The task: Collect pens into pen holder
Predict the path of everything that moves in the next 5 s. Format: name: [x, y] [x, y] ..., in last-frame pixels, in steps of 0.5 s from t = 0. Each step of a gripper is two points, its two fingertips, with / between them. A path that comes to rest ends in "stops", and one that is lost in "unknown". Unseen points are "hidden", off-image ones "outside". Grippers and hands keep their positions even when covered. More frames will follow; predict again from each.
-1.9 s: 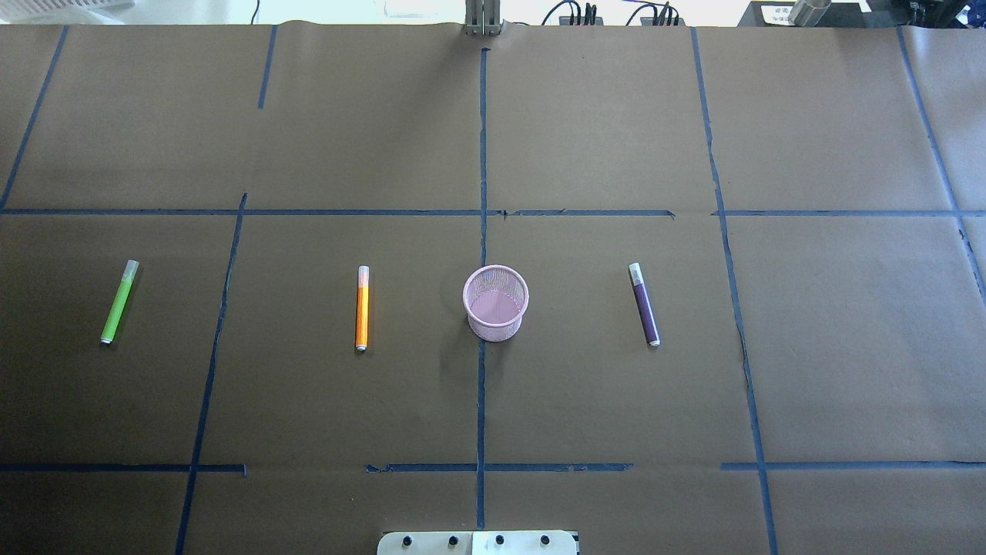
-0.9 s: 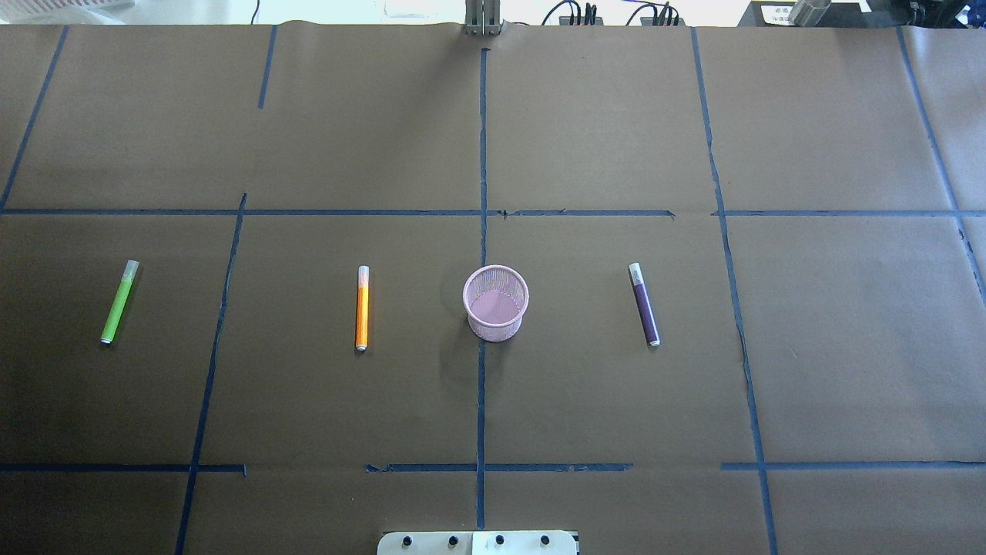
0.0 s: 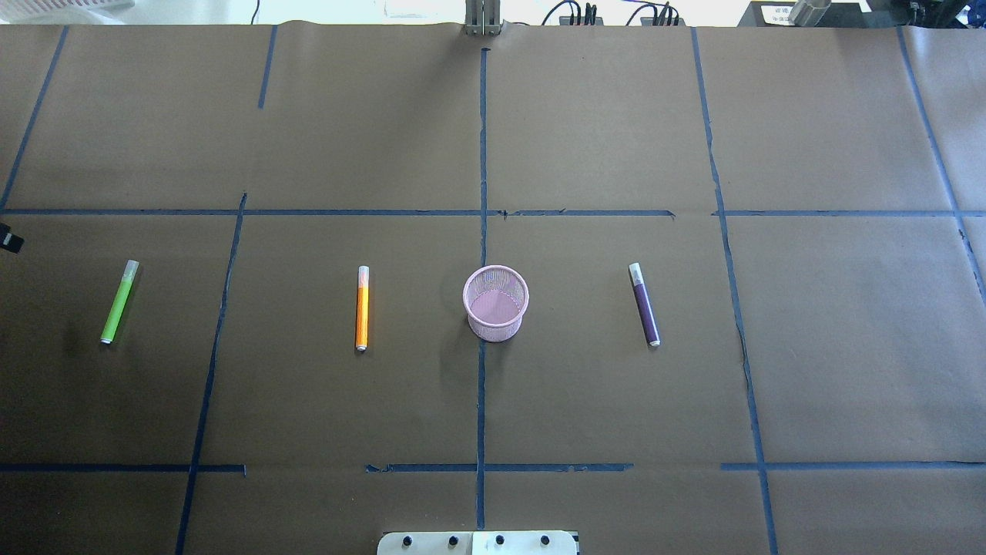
green pen: [120, 301] [120, 301] [120, 301] [120, 301] [118, 301] [124, 287] [156, 243] [218, 214] [280, 213] hidden hidden
robot's left gripper: outside/[15, 245] [39, 266]/[93, 274] [88, 282]/[139, 290] [106, 286]/[140, 291] [119, 285]/[131, 287] [124, 277]/[134, 279] [159, 224]/[169, 227] [240, 189]/[250, 194] [375, 207]/[386, 210] [468, 217]/[481, 219] [506, 220]/[518, 223]

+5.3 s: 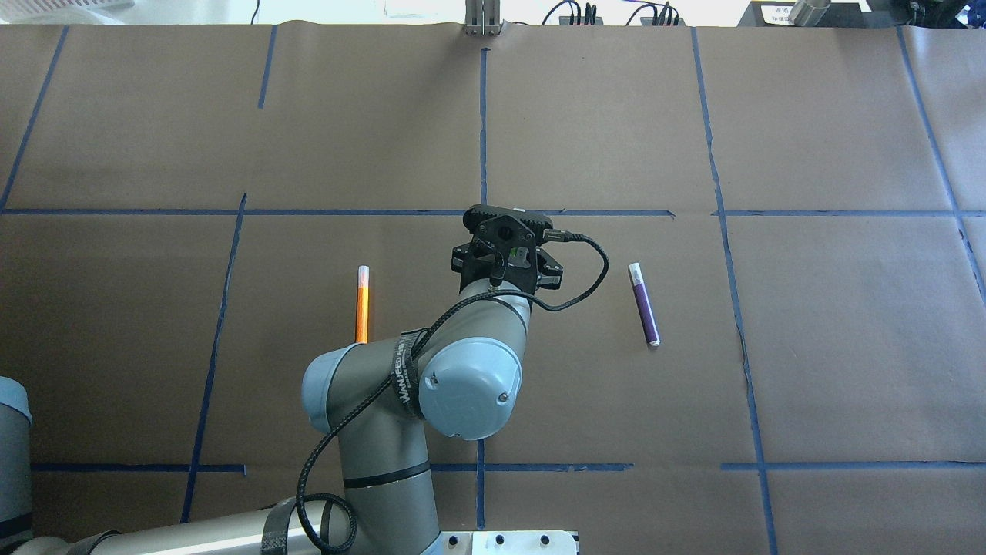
robot's left gripper: [508, 237]/[520, 240] [507, 253]/[520, 256] [482, 250]/[541, 262] [434, 252]/[498, 267] [338, 252]/[400, 268] [296, 248]/[358, 263] stops

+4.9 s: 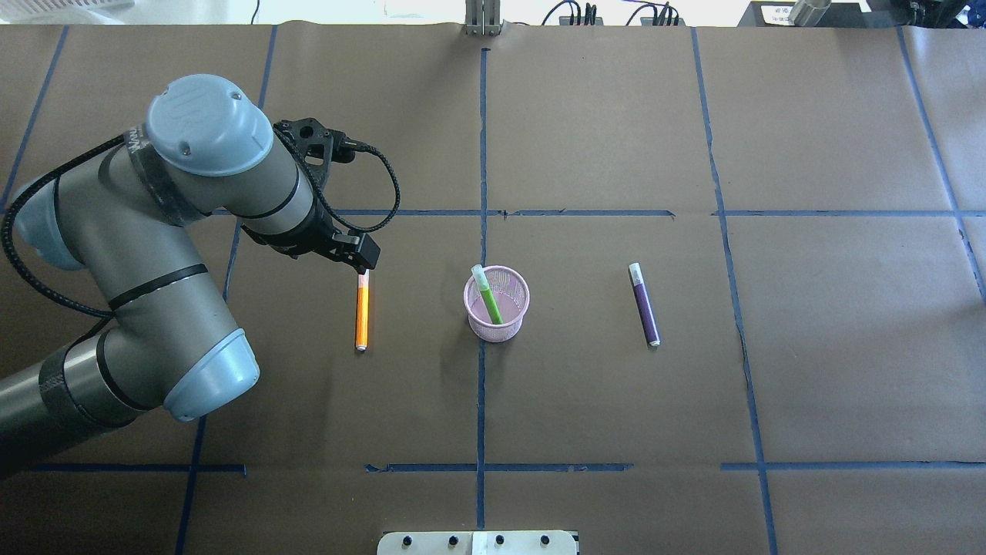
yellow pen: hidden hidden [945, 190] [815, 144] [652, 145] [546, 196] [497, 251] [493, 276] [498, 274] [501, 270] [499, 281]
robot's right gripper: outside outside [937, 167]/[945, 164] [789, 114]/[797, 111] [641, 123]/[651, 121] [530, 184]/[541, 182] [483, 244]/[494, 241] [488, 267]/[499, 264] [494, 256]/[505, 254] [497, 253]/[508, 251] [481, 257]/[521, 252]

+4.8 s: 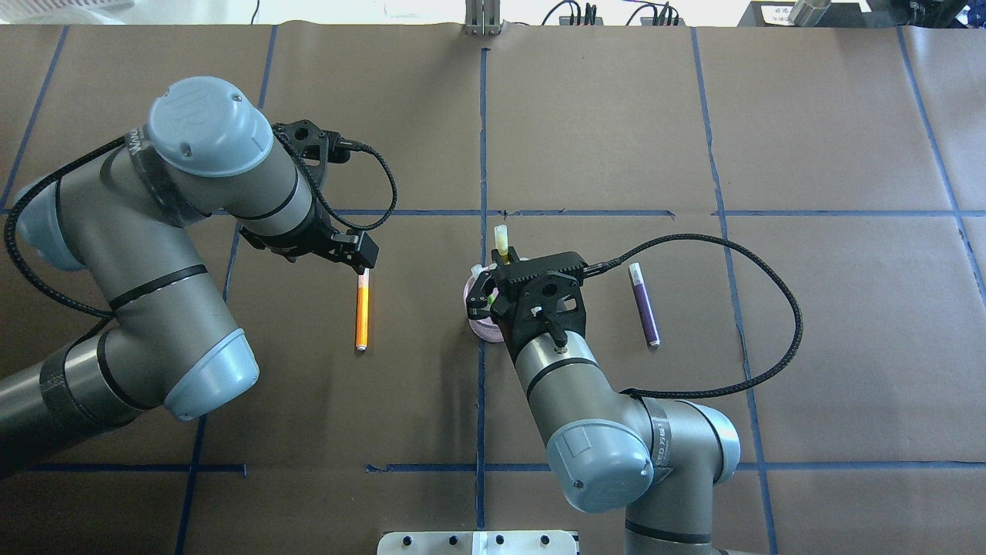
yellow pen: [502, 270] [495, 294] stops
orange pen: [362, 308] [362, 308] [362, 308] [362, 308] [362, 308] [362, 308] [362, 308] [362, 308] [366, 306] [391, 282] [436, 273]
robot's left gripper: [298, 256]/[360, 268] [298, 257]/[360, 268] [304, 275]/[366, 282] [315, 284]/[375, 288] [339, 288]/[382, 288] [340, 290]/[377, 290] [344, 291]/[373, 291] [349, 292]/[370, 292] [360, 291]/[370, 291] [384, 259]/[395, 259] [443, 235]/[454, 237]
robot's right gripper: [493, 254]/[512, 251] [468, 257]/[530, 251] [506, 246]/[571, 241] [581, 231]/[646, 230] [616, 212]/[682, 213] stops

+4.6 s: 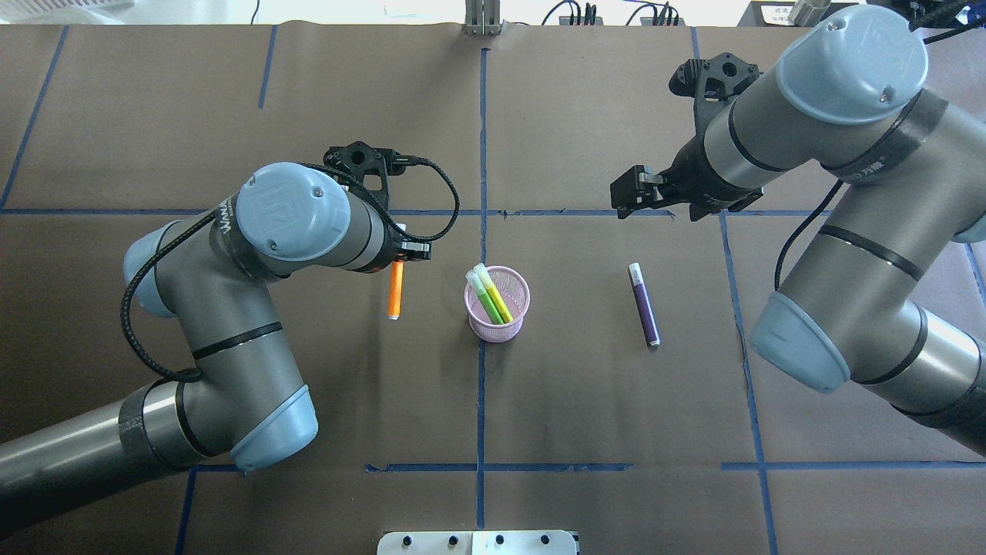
orange pen: [397, 276] [447, 272] [496, 268] [515, 271] [515, 277] [507, 288] stops
robot's left gripper: [395, 251]/[406, 252] [453, 237]/[464, 239] [496, 248]/[508, 250] [520, 242]/[532, 245] [517, 246]/[528, 250] [515, 241]/[552, 254] [498, 236]/[557, 256] [444, 240]/[506, 255] [351, 253]/[418, 260] [318, 260]/[386, 265] [316, 260]/[385, 265]
robot's right gripper: [622, 212]/[688, 214] [622, 213]/[688, 215] [622, 213]/[688, 215] [622, 213]/[688, 215] [623, 214]/[688, 215] [622, 215]/[687, 216] [621, 217]/[686, 218] [615, 228]/[680, 229] [610, 259]/[673, 257] [614, 281]/[673, 273] [611, 279]/[659, 272]

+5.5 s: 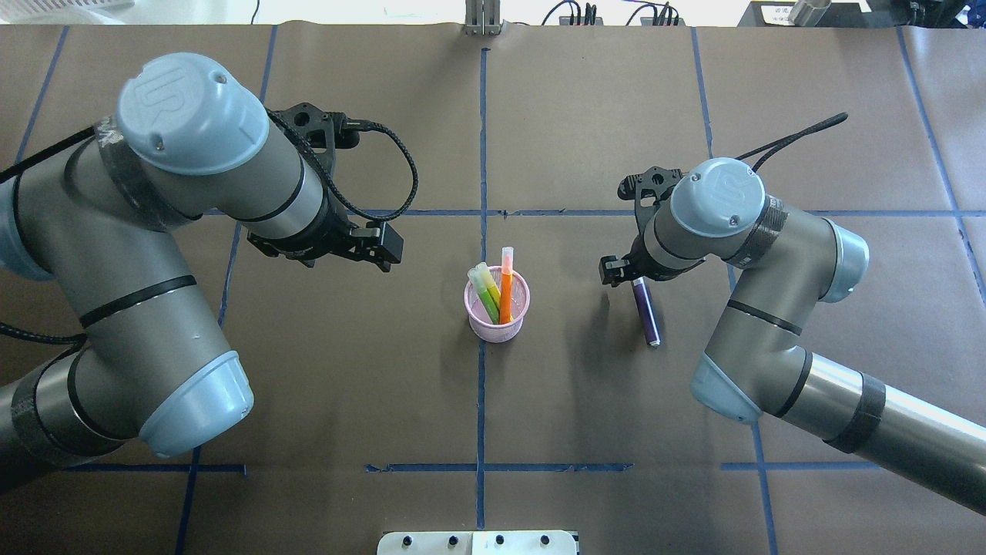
purple pen: [644, 304] [645, 304] [646, 304] [645, 300] [628, 266] [597, 245] [562, 248] [532, 251] [530, 254] hidden hidden
robot's right gripper: [616, 282]/[654, 276] [621, 288]/[654, 283] [631, 290]/[649, 287] [638, 291]/[647, 290] [623, 259]/[633, 258] [583, 204]/[594, 207] [544, 215]/[556, 218] [531, 233]/[543, 237] [524, 246]/[536, 248] [506, 262]/[533, 268] [486, 261]/[547, 274]

